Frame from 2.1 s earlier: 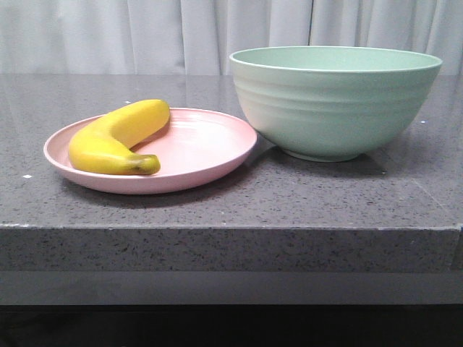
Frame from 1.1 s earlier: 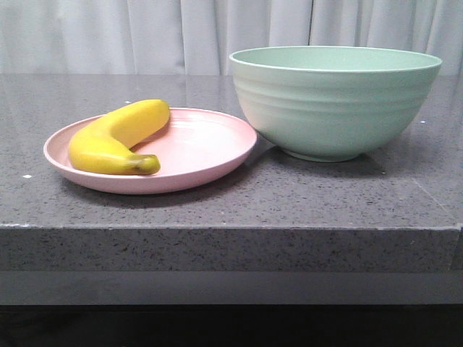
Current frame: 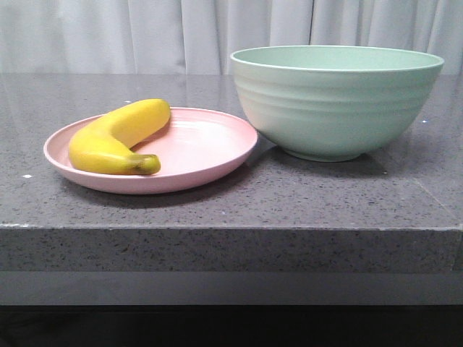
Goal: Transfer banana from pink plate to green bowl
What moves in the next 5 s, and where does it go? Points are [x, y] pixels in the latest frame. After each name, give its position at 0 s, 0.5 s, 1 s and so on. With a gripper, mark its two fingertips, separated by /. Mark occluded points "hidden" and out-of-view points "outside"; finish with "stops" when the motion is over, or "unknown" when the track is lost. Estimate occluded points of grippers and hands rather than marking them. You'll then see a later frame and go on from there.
yellow banana: [117, 137] [117, 137] [117, 137] [117, 137] [117, 137] [124, 129] [137, 109] hidden hidden hidden hidden
black robot gripper: outside outside outside [0, 32]/[73, 38] [94, 111]/[158, 121] [104, 119]/[159, 131] [117, 98]/[163, 106] outside outside outside outside

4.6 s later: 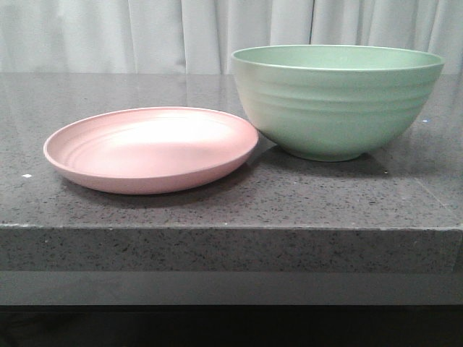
yellow banana: hidden hidden hidden hidden [343, 15] [317, 60] [312, 67] [307, 73] stops

